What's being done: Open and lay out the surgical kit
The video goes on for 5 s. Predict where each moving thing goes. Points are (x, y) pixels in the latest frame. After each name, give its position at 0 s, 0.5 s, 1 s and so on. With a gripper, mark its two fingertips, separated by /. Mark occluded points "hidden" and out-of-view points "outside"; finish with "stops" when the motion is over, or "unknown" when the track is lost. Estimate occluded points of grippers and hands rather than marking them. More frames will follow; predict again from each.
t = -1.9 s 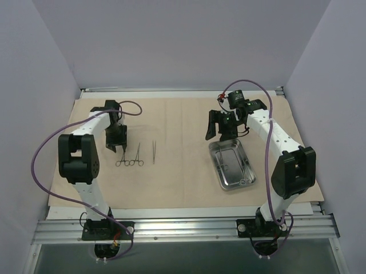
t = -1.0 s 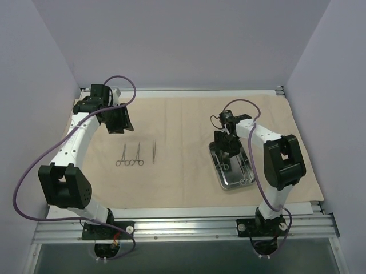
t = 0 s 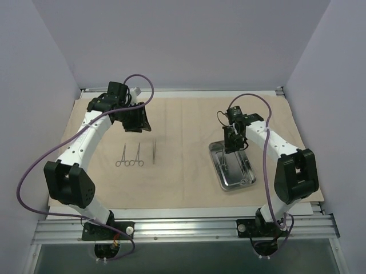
silver ring-handled forceps: (223, 160) (223, 160) (223, 160) (223, 160) (223, 159) (226, 158) (229, 157) (214, 137) (208, 135) stops
robot's left gripper: (142, 131)/(151, 129) (147, 133)/(156, 131) (147, 134)/(157, 132) (148, 135)/(157, 133) (148, 135)/(157, 134) (150, 137)/(159, 135) (158, 137)/(167, 136) (181, 134)/(188, 132) (193, 138)/(199, 135) (200, 142)/(205, 139) (205, 139)/(205, 139)
robot's right gripper: (226, 152)/(226, 152) (223, 149)/(229, 149) (225, 149)/(229, 149) (221, 149)/(225, 149) (220, 147)/(221, 147) (224, 148)/(224, 148) (228, 145)/(228, 145) (213, 118)/(214, 118) (207, 121)/(208, 121) (207, 119)/(207, 119) (203, 115)/(210, 117)

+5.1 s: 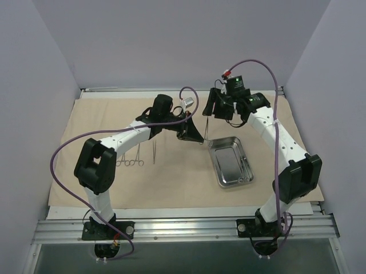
silver ring-handled forceps: (206, 133) (204, 137) (202, 138) (199, 139) (197, 137) (195, 135) (186, 135) (168, 136) (147, 139) (112, 148) (111, 151)
robot's left gripper: (204, 140)/(204, 140) (200, 143)/(200, 143) (200, 143)/(200, 143) (186, 127)/(193, 127) (189, 129)/(197, 132) (187, 130)/(197, 134) (188, 134)/(197, 138) (191, 135)/(192, 135) (146, 139)/(146, 139) (114, 151)/(114, 151) (111, 157)/(112, 157)
robot's right gripper: (205, 114)/(214, 116) (203, 119)/(209, 120) (202, 122)/(202, 122) (200, 123)/(200, 123) (200, 122)/(201, 122) (200, 122)/(200, 122) (197, 123)/(197, 123) (195, 121)/(198, 123) (216, 115)/(231, 125) (215, 126)/(230, 134) (217, 127)/(232, 135)

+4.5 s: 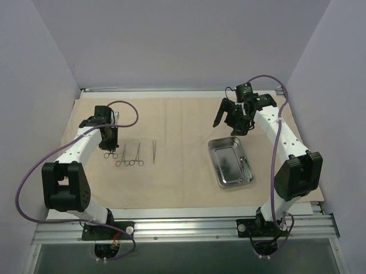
steel tray: (230, 162) (230, 162) (230, 162) (230, 162) (230, 162) (230, 162) (230, 162) (228, 160) (225, 157) stops
silver ring-handled forceps: (112, 148) (111, 151) (110, 154) stops
dark steel surgical scissors: (242, 171) (242, 171) (242, 171) (242, 171) (242, 171) (242, 171) (242, 171) (238, 168) (233, 164) (228, 161) (225, 158)
robot's left gripper: (114, 151)/(114, 151) (111, 157)/(112, 157) (111, 158)/(112, 158) (110, 157)/(111, 157) (108, 156)/(112, 157) (105, 151)/(112, 151) (126, 132)/(134, 130) (136, 131)/(143, 130) stops
robot's right gripper: (215, 126)/(230, 134) (217, 127)/(232, 135) (220, 127)/(235, 134) (220, 128)/(235, 135) (220, 128)/(235, 135) (224, 134)/(237, 140) (228, 163)/(242, 168) (227, 171)/(245, 178) (224, 167)/(240, 172) (217, 156)/(225, 159) (218, 153)/(227, 155)

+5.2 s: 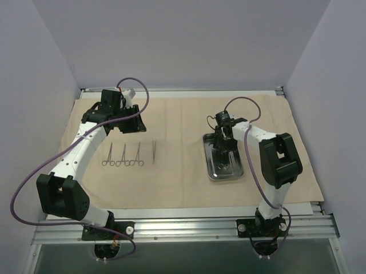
dark steel surgical scissors: (224, 157) (224, 157) (223, 157) (223, 153) (223, 149) (224, 148) (227, 151) (227, 152) (227, 152) (225, 150) (223, 147)
robot's left gripper: (139, 131)/(146, 129) (140, 131)/(147, 130) (142, 131)/(148, 130) (152, 132)/(158, 131) (170, 133)/(176, 132) stops
robot's right gripper: (218, 150)/(227, 151) (220, 143)/(224, 144) (224, 142)/(224, 142) (228, 141)/(228, 141) (226, 129)/(226, 129) (226, 125)/(226, 125) (222, 122)/(228, 123) (222, 138)/(229, 139) (223, 152)/(230, 153) (220, 152)/(229, 154) (221, 148)/(223, 149)

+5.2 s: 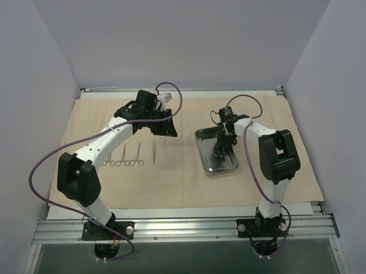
steel tray: (216, 150) (215, 150) (213, 152) (213, 150) (214, 147) stops
dark steel surgical scissors: (222, 146) (219, 147) (217, 150) (216, 148) (216, 145) (216, 143) (214, 141) (214, 143) (213, 141) (201, 134) (197, 132)
robot's left gripper: (172, 135)/(177, 135) (176, 135)/(181, 135) (178, 136)/(183, 136) (178, 136)/(183, 136) (178, 136)/(183, 136) (178, 136)/(184, 136) (179, 136)/(184, 137) (179, 136)/(184, 137) (185, 138)/(190, 138) (190, 134)/(196, 134) (190, 136)/(196, 136)
robot's right gripper: (219, 147)/(221, 147) (217, 148)/(218, 148) (214, 145)/(215, 146) (214, 142)/(219, 143) (214, 137)/(219, 138) (214, 132)/(218, 133) (214, 129)/(215, 129) (214, 131)/(214, 131) (214, 128)/(214, 128) (202, 119)/(202, 119) (197, 119)/(197, 119)

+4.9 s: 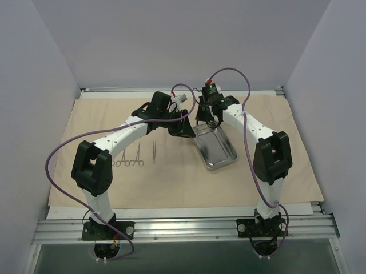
dark steel surgical scissors: (197, 132) (196, 131) (193, 129) (195, 134) (194, 136) (191, 135) (188, 135) (186, 136) (172, 134) (124, 141) (98, 148)
robot's left gripper: (190, 136)/(196, 135) (190, 138)/(195, 137) (192, 138)/(192, 138) (192, 143)/(192, 143) (191, 142)/(193, 142) (180, 124)/(185, 124) (181, 130)/(189, 132) (186, 136)/(193, 139) (178, 137)/(179, 137) (119, 141)/(120, 142) (98, 158)/(100, 158)
robot's right gripper: (197, 119)/(197, 119) (196, 116)/(196, 116) (192, 113)/(195, 114) (196, 114)/(202, 116) (193, 121)/(193, 121) (194, 128)/(194, 128) (191, 121)/(192, 122) (188, 124)/(189, 124) (186, 119)/(197, 125) (207, 123)/(219, 130) (206, 127)/(219, 134)

